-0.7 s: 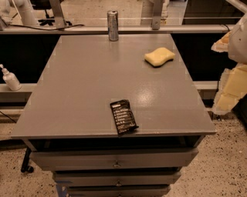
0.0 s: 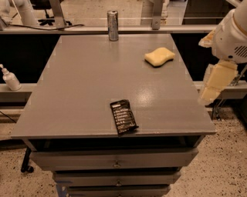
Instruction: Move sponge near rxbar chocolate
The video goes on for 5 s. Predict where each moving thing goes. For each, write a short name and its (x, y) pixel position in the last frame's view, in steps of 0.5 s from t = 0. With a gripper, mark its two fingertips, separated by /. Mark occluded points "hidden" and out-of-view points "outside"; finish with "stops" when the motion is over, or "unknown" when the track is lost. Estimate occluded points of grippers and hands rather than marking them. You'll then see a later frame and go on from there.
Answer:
yellow sponge: (159, 57) (159, 57) (159, 57) (159, 57) (159, 57) (159, 56) (160, 52) (155, 50) (153, 60) (153, 78) (156, 101)
robot gripper: (202, 102)/(200, 44) (191, 84)/(197, 34) (180, 66)/(194, 24) (171, 63)/(183, 36) (164, 63)/(175, 43) (160, 62)/(169, 47) (161, 58)/(166, 49) (162, 54)/(164, 48) (163, 61)/(164, 56) (165, 78)/(165, 72) (168, 99)/(168, 92)

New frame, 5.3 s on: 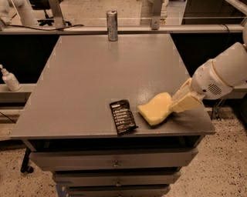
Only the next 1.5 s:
yellow sponge: (157, 109) (156, 114) (155, 115) (155, 117)
robot gripper: (170, 109)/(171, 101) (169, 114)/(169, 106) (168, 115)/(169, 107) (169, 126)/(173, 98)

